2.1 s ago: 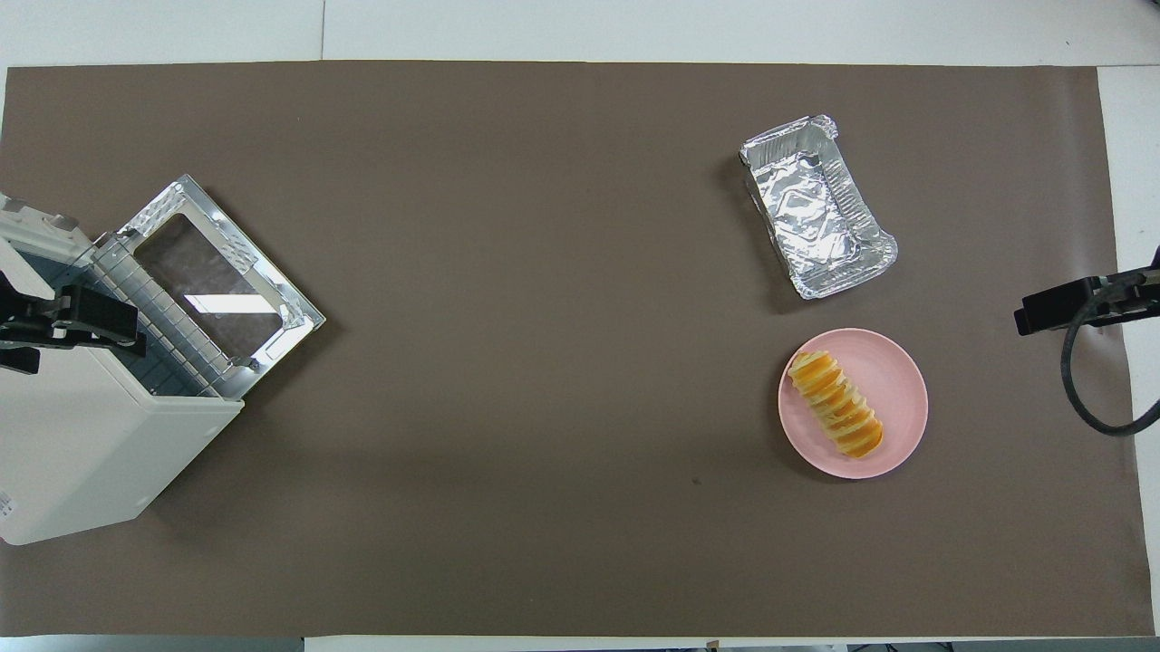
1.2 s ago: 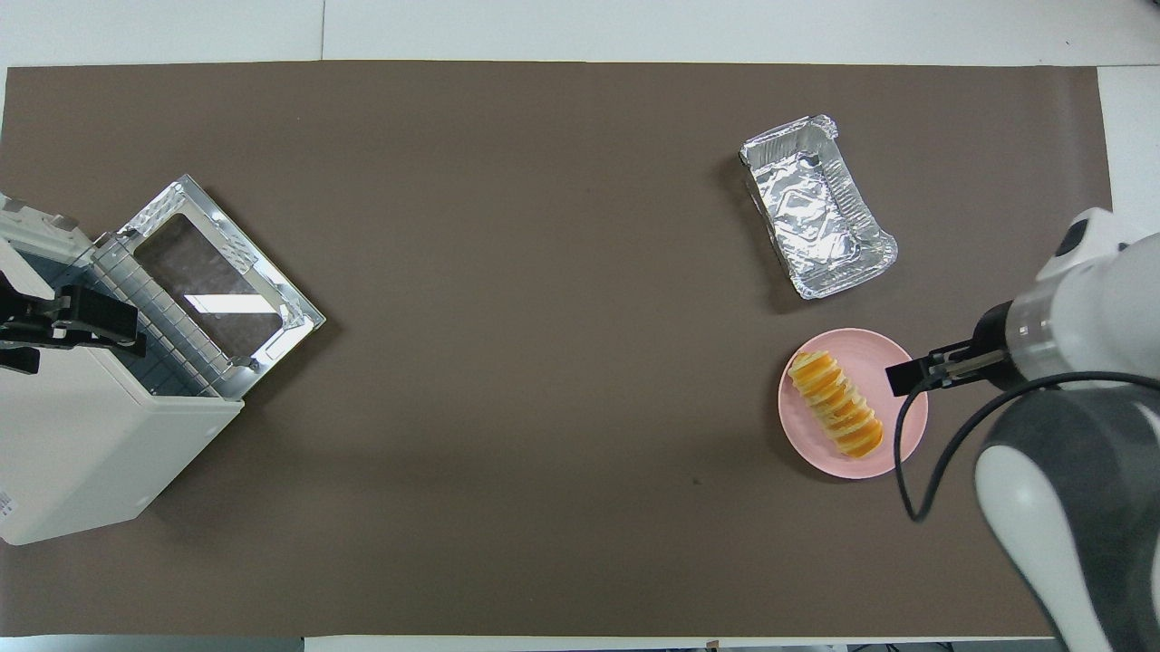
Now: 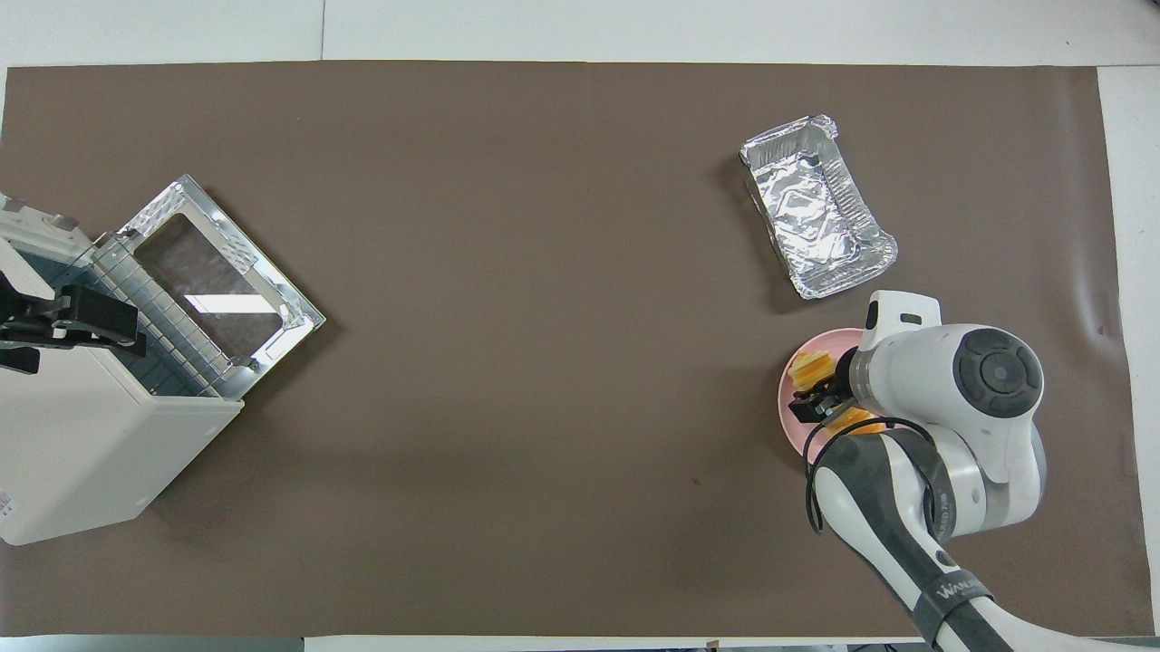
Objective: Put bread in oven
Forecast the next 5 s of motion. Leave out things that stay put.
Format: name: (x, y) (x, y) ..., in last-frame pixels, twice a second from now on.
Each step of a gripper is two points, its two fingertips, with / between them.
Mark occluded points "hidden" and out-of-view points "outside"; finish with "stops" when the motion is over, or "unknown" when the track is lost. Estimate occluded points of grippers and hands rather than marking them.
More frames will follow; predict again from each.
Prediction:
ridged golden bread roll: (836, 404) (836, 402) (857, 365) (867, 265) (829, 196) (810, 199) (794, 201) (794, 201) (795, 202) (807, 213) (695, 234)
aluminium foil tray: (817, 206) (817, 206) (817, 206) (817, 206) (817, 207) (816, 208) (816, 208) (816, 208) (816, 209) (819, 215) (704, 235)
robot's right gripper: (853, 357)/(802, 395) (836, 364)/(809, 387) (850, 348)/(841, 355) (864, 237)/(853, 245) (806, 165)/(796, 170) (794, 170)/(781, 177) (853, 157)/(793, 182) (888, 141)/(830, 172) (861, 167)/(823, 188) (846, 181)/(845, 181) (788, 196)/(787, 197)

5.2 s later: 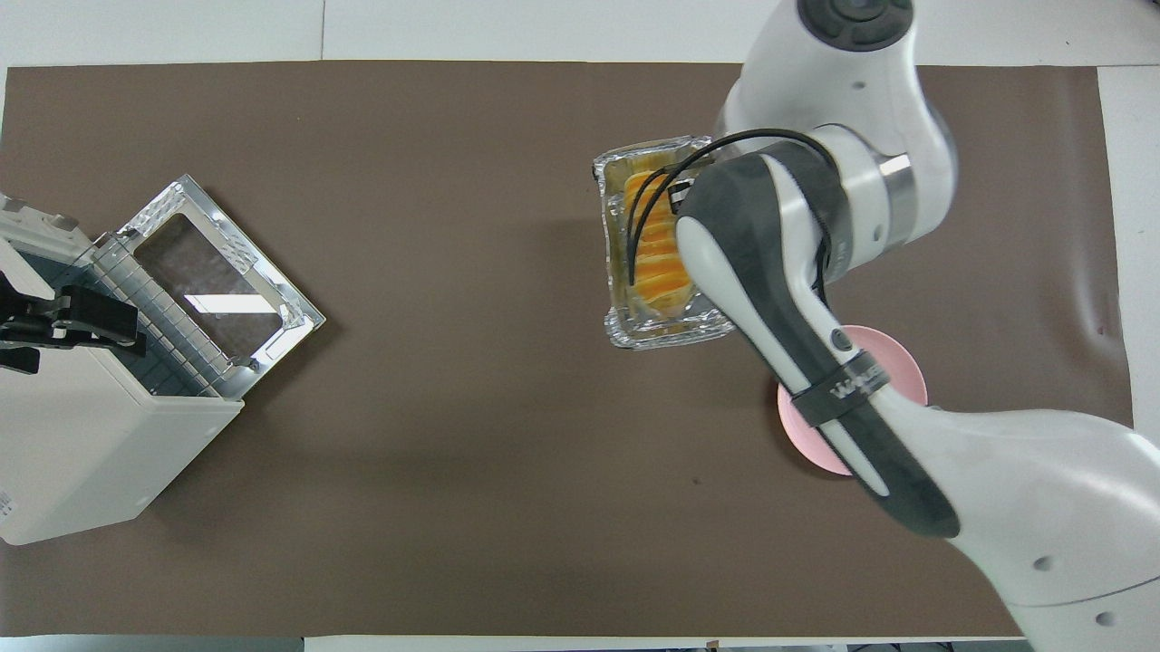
ridged golden bread roll: (658, 241) (521, 313) (526, 335) (526, 335) (526, 335) (526, 335) (526, 335) (526, 335) (526, 335) (526, 335) (484, 318)
aluminium foil tray: (665, 241) (522, 321) (531, 346) (531, 346) (531, 346) (531, 346) (531, 346) (531, 346) (531, 346) (531, 346) (487, 328)
robot's left gripper: (133, 345)/(31, 361) (133, 345)/(31, 361) (133, 345)/(31, 361) (133, 345)/(31, 361) (133, 345)/(31, 361) (135, 344)/(34, 359) (337, 308)/(238, 317) (536, 295)/(456, 304) (584, 314)/(514, 321) (617, 333)/(554, 340) (585, 347)/(571, 349)
robot's right gripper: (711, 220)/(709, 220) (571, 305)/(570, 305) (577, 321)/(568, 322) (688, 278)/(622, 282) (930, 232)/(846, 252) (1100, 293)/(1001, 316) (1143, 305)/(1047, 319) outside/(1067, 311) stops

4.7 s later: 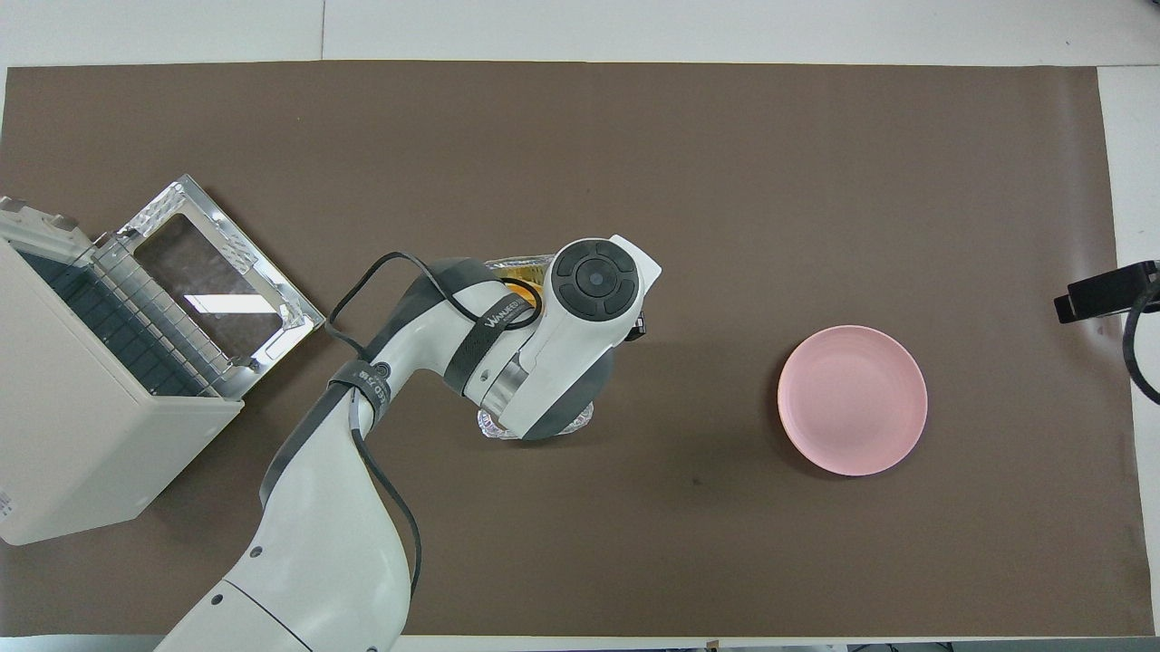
ridged golden bread roll: (526, 335) (460, 309) (395, 283) (270, 275) (186, 273) (154, 271) (135, 278) (132, 309) (123, 324) (112, 330) (112, 330)
aluminium foil tray: (531, 346) (462, 317) (394, 288) (267, 279) (187, 283) (158, 279) (140, 287) (138, 307) (127, 314) (114, 317) (114, 317)
robot's left gripper: (609, 334)/(559, 340) (573, 346)/(572, 346) (467, 266)/(465, 267) (321, 235)/(320, 236) (219, 238)/(218, 239) (193, 226)/(192, 227) (180, 231)/(179, 232) (187, 272)/(186, 273) (174, 283)/(172, 284) (157, 307)/(156, 308) (162, 316)/(161, 316)

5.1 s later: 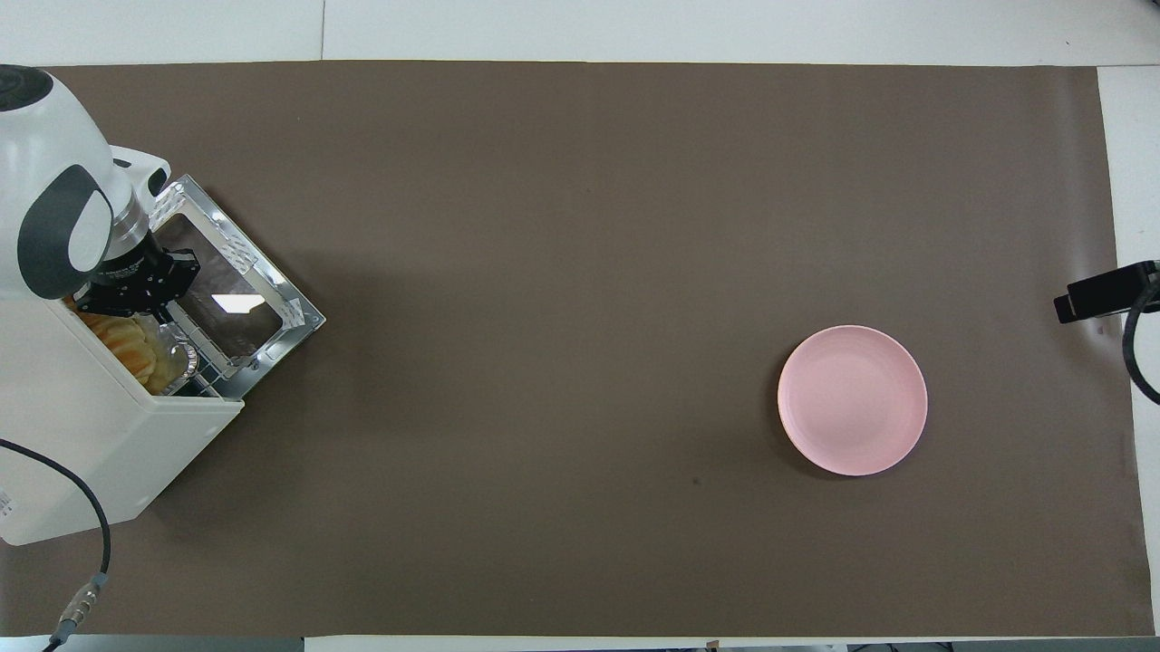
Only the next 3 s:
robot's left gripper: (162, 315)/(161, 315) (176, 305)/(140, 318) (196, 275)/(115, 301) (209, 250)/(124, 275) (121, 280)/(19, 288) (97, 313)/outside (105, 311)/(5, 315)

